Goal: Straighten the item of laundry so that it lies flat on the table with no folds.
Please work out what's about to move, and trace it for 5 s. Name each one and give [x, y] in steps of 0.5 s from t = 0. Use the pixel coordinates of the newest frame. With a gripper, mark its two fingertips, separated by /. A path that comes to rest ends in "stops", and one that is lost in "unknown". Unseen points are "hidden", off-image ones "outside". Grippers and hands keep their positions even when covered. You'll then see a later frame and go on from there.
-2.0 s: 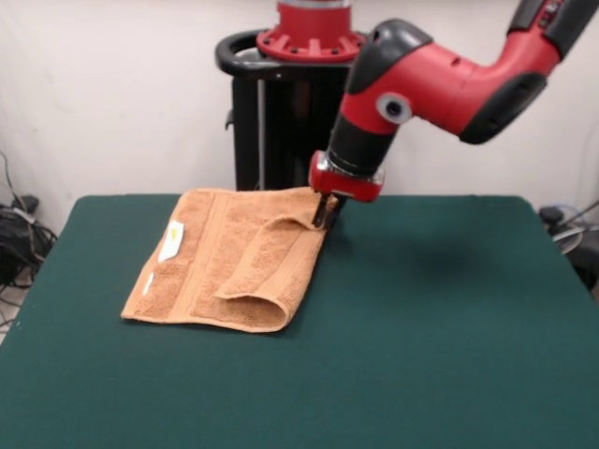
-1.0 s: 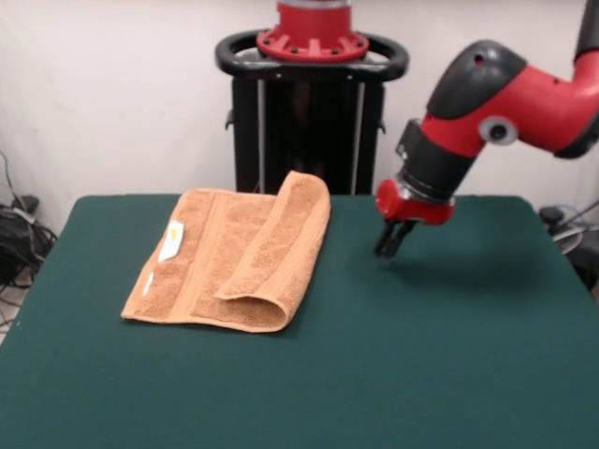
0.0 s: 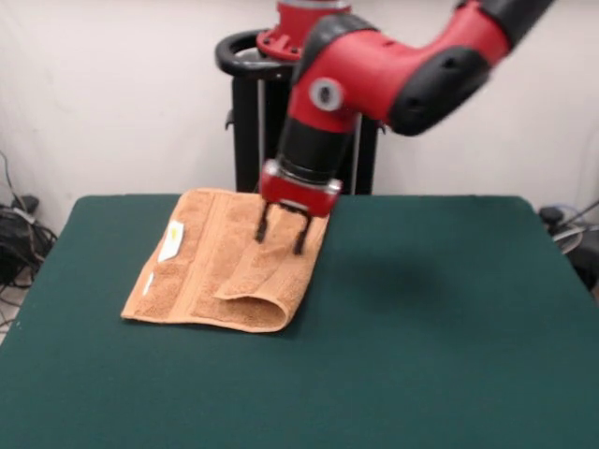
gripper: [280, 247]/[256, 240] [253, 227]/[227, 221] [255, 228]/[229, 223] [235, 230]/[210, 225] [233, 229]/[207, 224] [242, 231]/[217, 226] [242, 233]/[217, 229] [247, 233]/[222, 228] [257, 229]/[233, 223] [268, 225]/[244, 219] [273, 225]/[249, 220]

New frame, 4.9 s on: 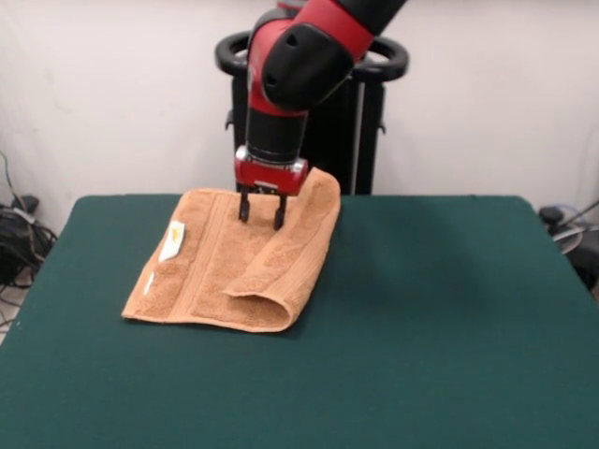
gripper: [272, 224]/[248, 219] [274, 230]/[251, 225] [274, 230]/[251, 225] [274, 230]/[251, 224] [274, 230]/[251, 223] [274, 230]/[251, 223] [277, 229]/[254, 222] [278, 229]/[255, 221] [280, 229]/[257, 221] [281, 229]/[258, 221] [282, 229]/[261, 218]

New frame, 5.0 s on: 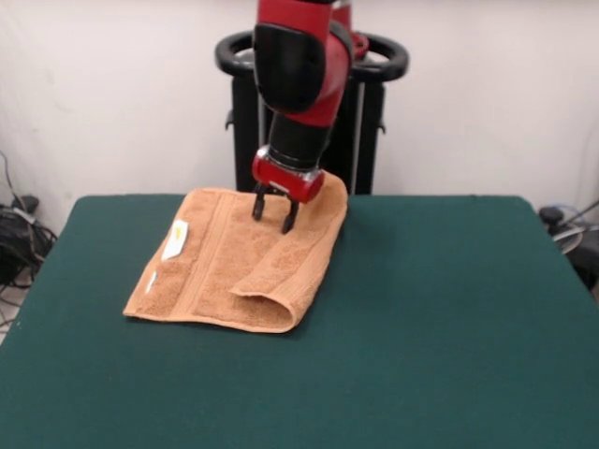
orange towel: [241, 256] [241, 256] [241, 256] [242, 256] [253, 253] [283, 249] [291, 248] stops
gripper: [282, 229]/[261, 218] [284, 228]/[265, 214] [284, 228]/[266, 214] [285, 228]/[266, 214] [293, 227]/[275, 214] [340, 225]/[321, 213] [377, 222]/[356, 213] [392, 220]/[370, 211] [393, 220]/[371, 211] [392, 220]/[369, 212] [389, 224]/[366, 217]

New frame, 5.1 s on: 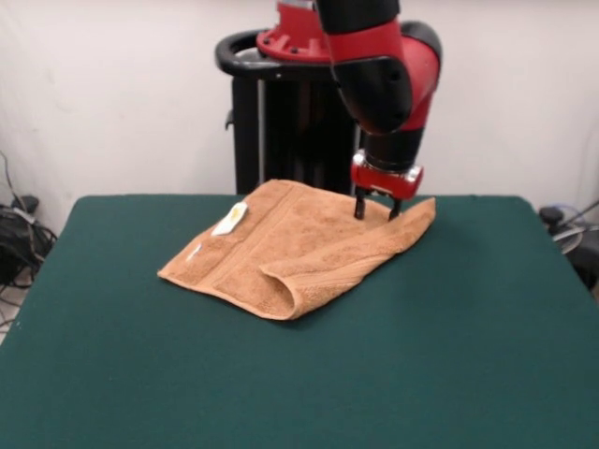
orange towel: [291, 248] [291, 248] [291, 248] [292, 248] [292, 248] [292, 248] [292, 248] [292, 248] [292, 249] [290, 254] [284, 268]
gripper: [388, 224]/[365, 218] [388, 224]/[365, 219] [389, 226]/[365, 220] [389, 226]/[366, 221] [389, 227]/[367, 222] [389, 227]/[368, 221] [389, 227]/[368, 221] [390, 228]/[368, 222] [390, 228]/[367, 225] [389, 231]/[366, 235] [377, 252]/[352, 260]

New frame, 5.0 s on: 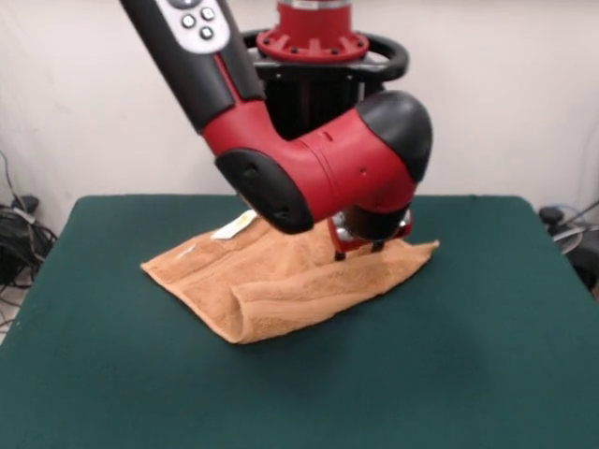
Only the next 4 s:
orange towel: [284, 268] [280, 277] [283, 283] [286, 287] [294, 302] stops
gripper: [375, 254]/[350, 262] [356, 272]/[330, 283] [367, 296]/[339, 307] [377, 307]/[349, 318] [379, 313]/[351, 324] [376, 331]/[347, 343] [348, 350]/[321, 367] stops

